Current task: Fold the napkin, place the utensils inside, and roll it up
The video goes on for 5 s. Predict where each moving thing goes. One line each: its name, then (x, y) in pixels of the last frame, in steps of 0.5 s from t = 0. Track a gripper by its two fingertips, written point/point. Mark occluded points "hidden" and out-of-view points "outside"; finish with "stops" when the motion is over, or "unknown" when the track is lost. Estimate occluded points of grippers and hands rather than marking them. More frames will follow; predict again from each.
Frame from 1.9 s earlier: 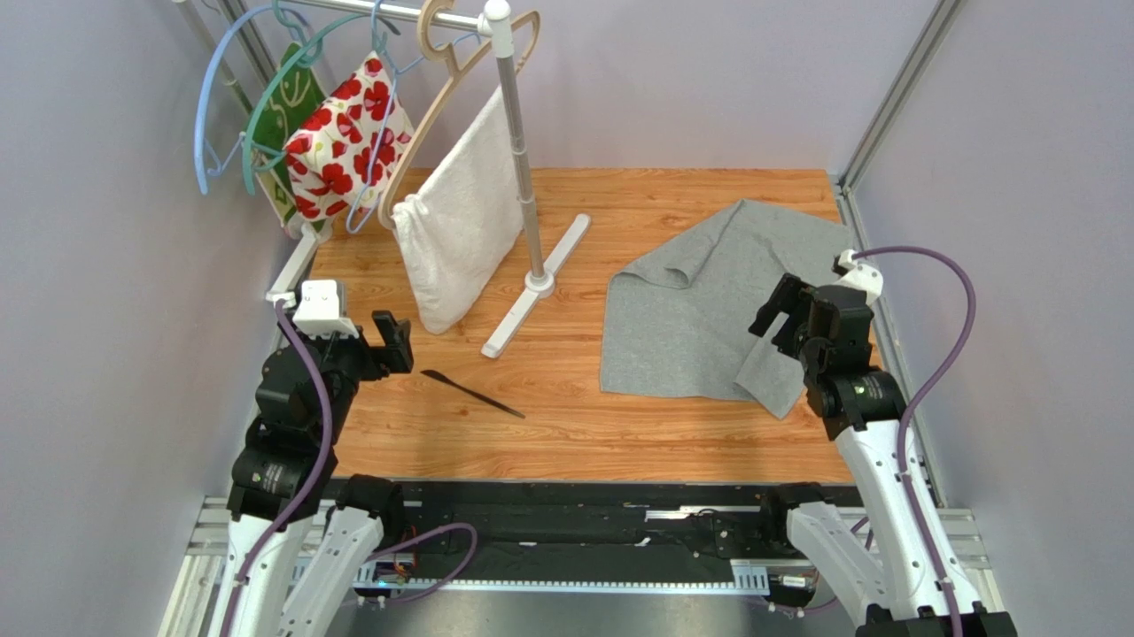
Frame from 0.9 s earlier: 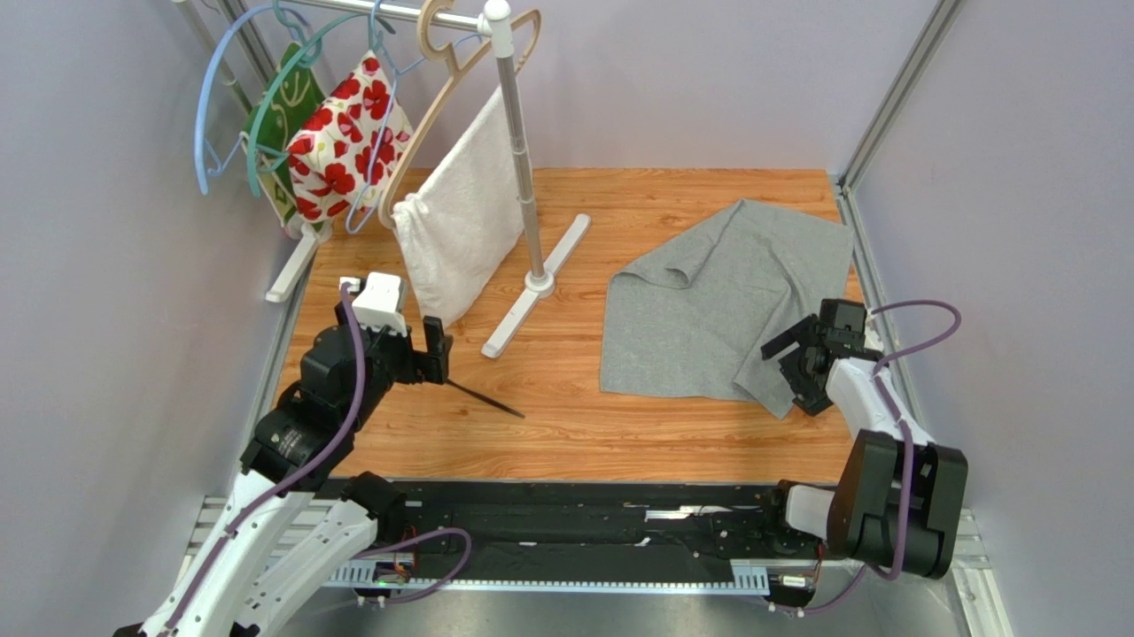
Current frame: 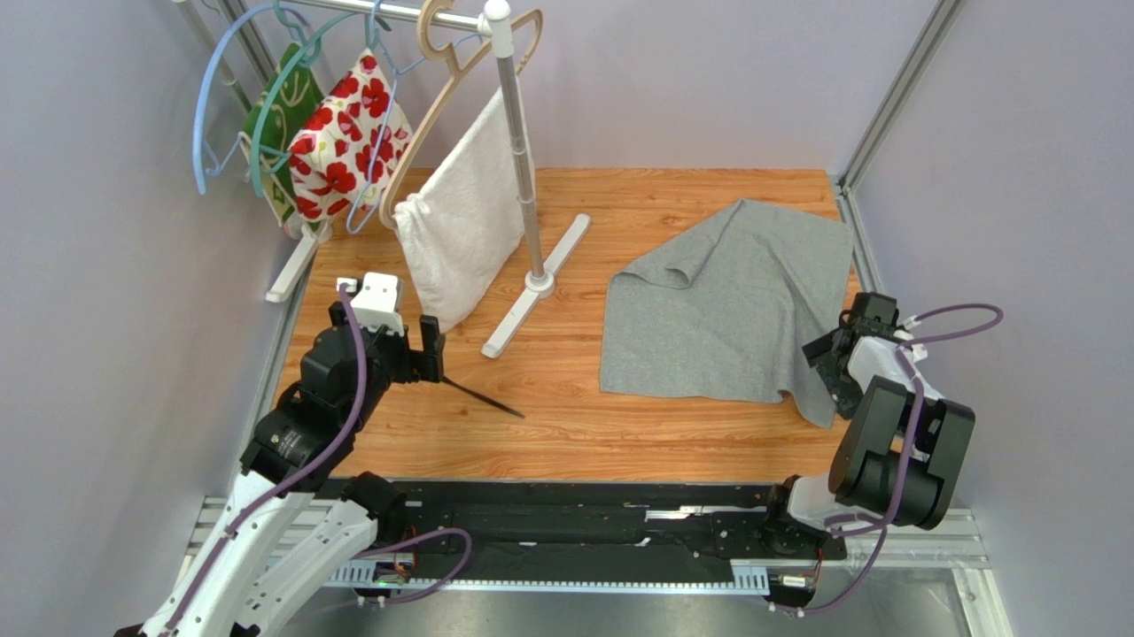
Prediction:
grey cloth napkin: (730, 310) (730, 310) (730, 310) (711, 328) (698, 342) stops
robot's right gripper: (815, 366)/(841, 408) (833, 351)/(868, 386) (669, 328)/(711, 340) (616, 348)/(657, 357) (581, 377)/(624, 383) (620, 274)/(647, 278) (629, 288)/(653, 286) (627, 296)/(652, 292) (636, 299)/(644, 297) (644, 281)/(645, 281) (624, 234)/(624, 234)

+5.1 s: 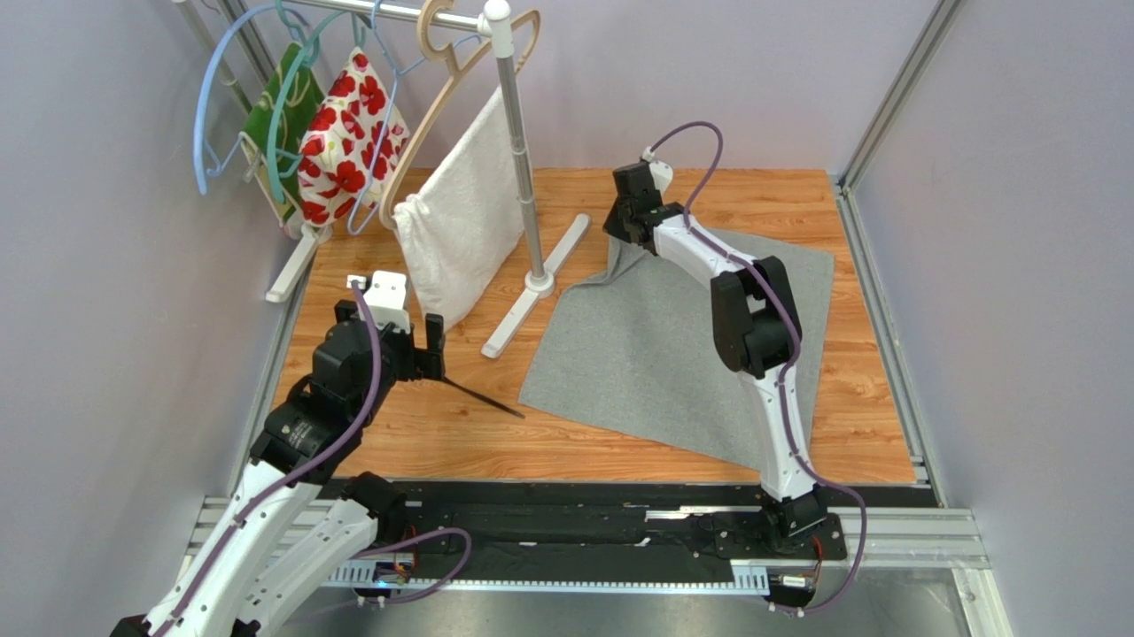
grey cloth napkin: (691, 338) (689, 334) (687, 331) (687, 331) (687, 331) (687, 331) (687, 331) (687, 331) (687, 331) (717, 322) (738, 312)
robot's right gripper: (616, 227)/(616, 227) (608, 221)/(609, 222) (598, 208)/(625, 223) (591, 246)/(617, 247) (520, 393)/(536, 384) (517, 397)/(530, 389) (516, 402)/(528, 395) (520, 400)/(525, 398) (530, 395)/(530, 395) (694, 278)/(694, 278) (780, 254)/(780, 254)

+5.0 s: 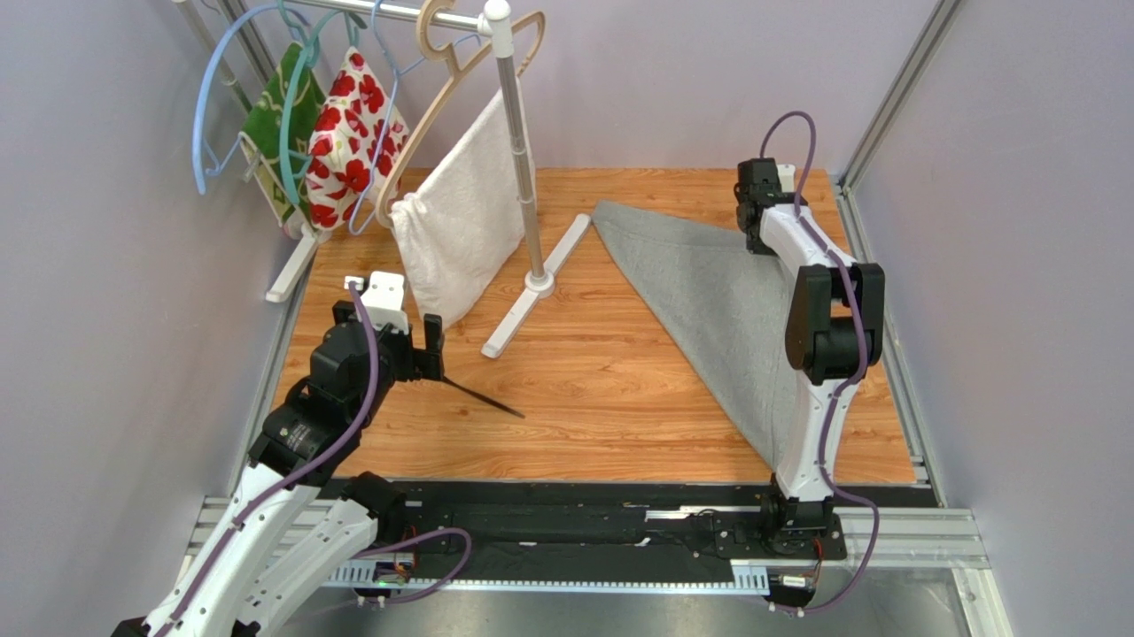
robot's left gripper: (386, 326)/(441, 334) (387, 326)/(442, 334) (387, 326)/(442, 334) (387, 326)/(442, 334) (387, 326)/(442, 334) (387, 326)/(442, 334) (387, 327)/(442, 334) (388, 327)/(442, 335) (388, 327)/(443, 335) (364, 326)/(420, 328) (355, 326)/(412, 326)
robot's right gripper: (780, 254)/(780, 254) (803, 253)/(803, 253) (816, 247)/(816, 247) (823, 251)/(823, 251) (824, 248)/(824, 248) (822, 247)/(822, 247) (825, 248)/(825, 248) (805, 237)/(839, 242) (646, 288)/(674, 284) (502, 403)/(517, 385) (491, 413)/(502, 396)

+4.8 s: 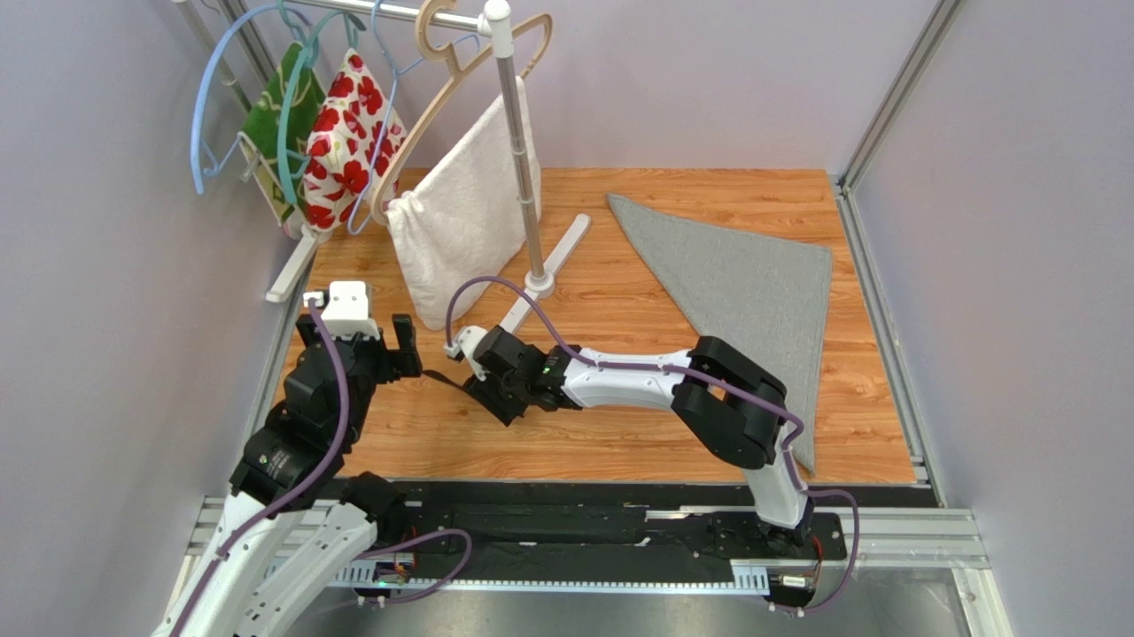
black knife: (473, 393) (483, 394) (536, 397) (630, 343) (694, 307) (704, 306) (703, 312) stops
robot's right gripper: (495, 410)/(508, 392) (496, 405)/(497, 404) (550, 413)/(550, 413) (641, 352)/(641, 352) (717, 317)/(717, 317) (715, 319)/(715, 319) (716, 329)/(716, 329) (721, 330)/(721, 330) (719, 309)/(734, 304) (689, 326)/(702, 323) (696, 333)/(705, 330)

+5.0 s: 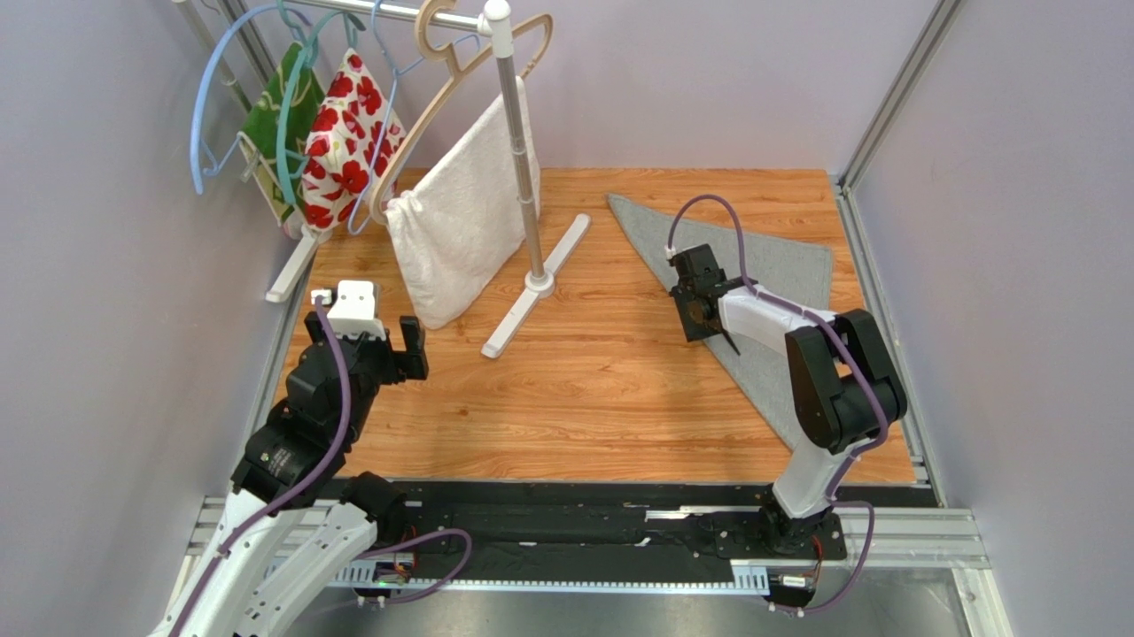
grey cloth napkin: (749, 306) (749, 306) (741, 308) (694, 320) (676, 325) stops
black knife: (711, 313) (711, 313) (700, 312) (650, 313) (632, 313) stops
robot's right gripper: (697, 333)/(705, 330) (703, 332)/(703, 332) (693, 330)/(693, 330) (632, 327)/(632, 327) (593, 329)/(607, 323) (587, 471)/(605, 450) (602, 488)/(618, 472) (620, 487)/(632, 475) (624, 487)/(632, 480) (631, 485)/(631, 484) (630, 449)/(630, 449)

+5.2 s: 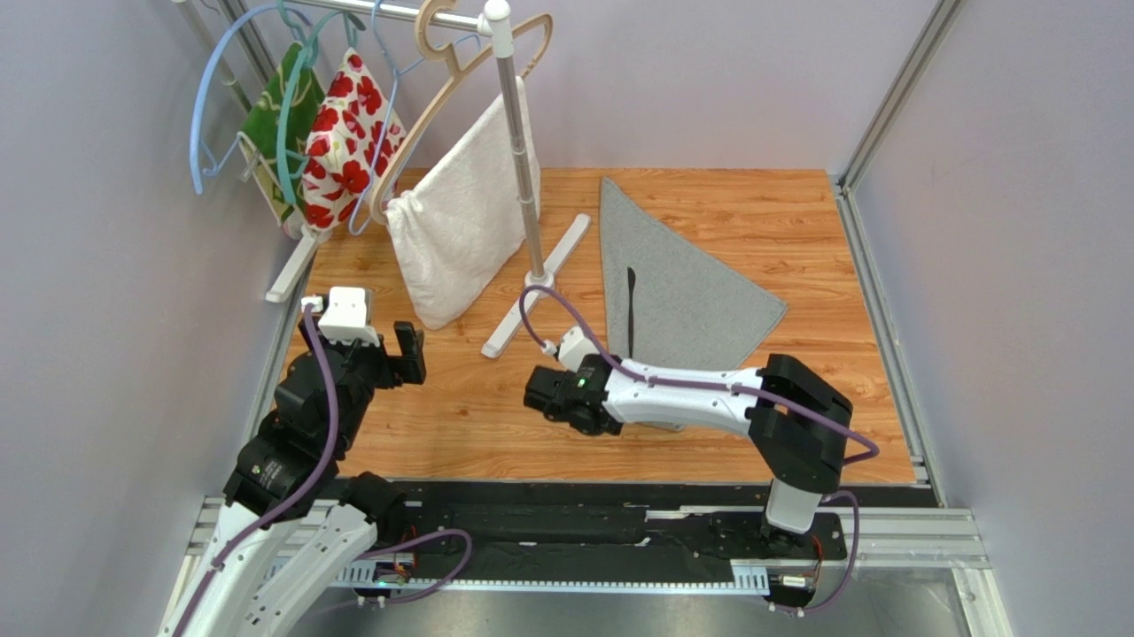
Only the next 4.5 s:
grey cloth napkin: (675, 317) (674, 306) (673, 298) stops
robot's right gripper: (640, 393)/(640, 393) (634, 314)/(634, 314) (628, 276)/(628, 276) (623, 267)/(623, 267) (620, 267)/(620, 267) (617, 273)/(617, 273) (616, 285)/(629, 272) (614, 255)/(636, 244) (595, 345)/(610, 339) (601, 360)/(612, 355)

